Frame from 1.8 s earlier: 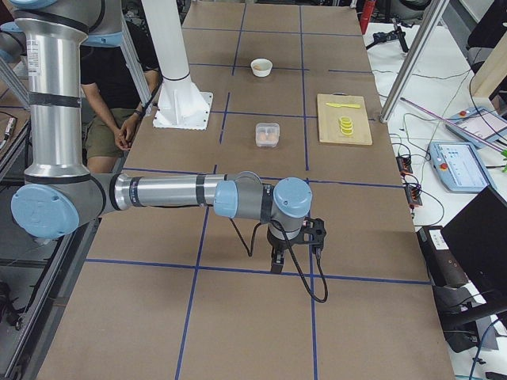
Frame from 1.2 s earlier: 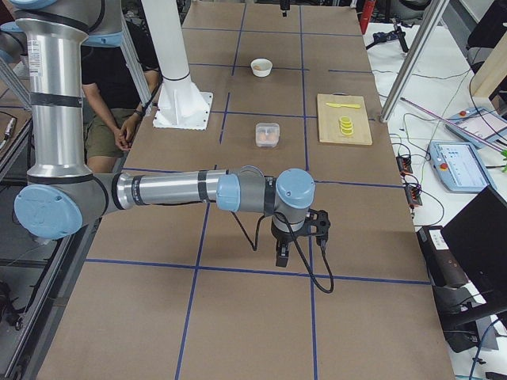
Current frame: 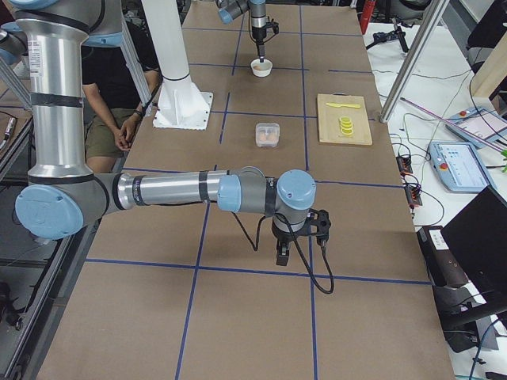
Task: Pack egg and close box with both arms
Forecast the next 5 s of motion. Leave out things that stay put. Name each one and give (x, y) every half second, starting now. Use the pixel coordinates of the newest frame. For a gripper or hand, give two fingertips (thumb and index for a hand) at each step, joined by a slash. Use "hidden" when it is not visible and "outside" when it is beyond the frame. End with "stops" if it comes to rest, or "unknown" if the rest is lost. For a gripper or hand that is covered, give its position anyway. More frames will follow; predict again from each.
brown egg: (260, 67) (260, 67) (260, 67) (260, 67) (259, 68) (258, 68) (257, 68) (257, 67) (261, 58) (262, 78) (263, 98)
hand on the left: (128, 145)/(127, 150) (128, 145)/(127, 150) (128, 145)/(127, 150) (128, 145)/(127, 150) (127, 146)/(126, 152) (126, 148)/(124, 157) stops
robot's left gripper: (260, 55)/(262, 62) (260, 59)/(262, 65) (259, 61)/(261, 67) (259, 65)/(260, 71) (258, 65)/(260, 72) (257, 66)/(258, 73) (256, 67)/(257, 73) (256, 67)/(257, 72) (263, 55)/(265, 60) (273, 70)/(276, 73) (263, 101)/(266, 101)

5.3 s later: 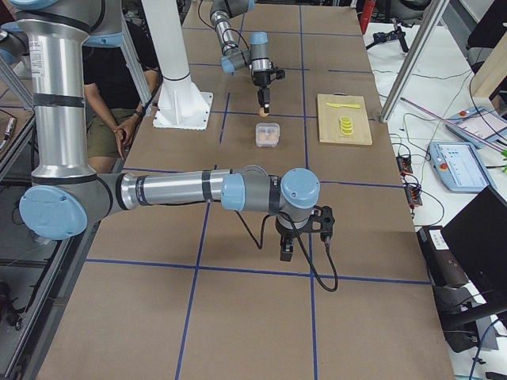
brown egg: (264, 112) (265, 120) (268, 128) hidden hidden hidden hidden hidden (269, 131) (269, 131) hidden
robot's left gripper: (264, 115)/(267, 115) (267, 123)/(269, 124) (267, 123)/(270, 124) (271, 111)/(275, 112) (273, 84)/(278, 86) (290, 48)/(294, 52) (298, 29)/(299, 35) (297, 23)/(296, 31) (298, 17)/(295, 25) (298, 7)/(294, 16) (298, 1)/(293, 9)
robot's right gripper: (286, 226)/(284, 254) (285, 227)/(283, 255) (285, 226)/(283, 254) (290, 207)/(287, 233) (287, 172)/(283, 193) (269, 161)/(269, 167) (264, 145)/(264, 145) (264, 121)/(264, 121) (275, 108)/(275, 114) (295, 122)/(294, 139) (292, 171)/(296, 191)

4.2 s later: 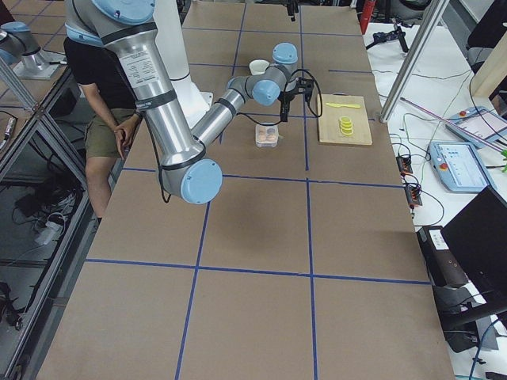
robot's left gripper: (298, 11)/(294, 20) (299, 3)/(295, 12) outside/(291, 6) outside/(286, 5) outside/(285, 1) outside stops
robot's right gripper: (287, 111)/(286, 123) (295, 146)/(297, 163) (285, 198)/(289, 221) (278, 235)/(280, 263) (278, 245)/(279, 273) (274, 252)/(274, 281) (278, 250)/(276, 279) (283, 244)/(279, 273) stops

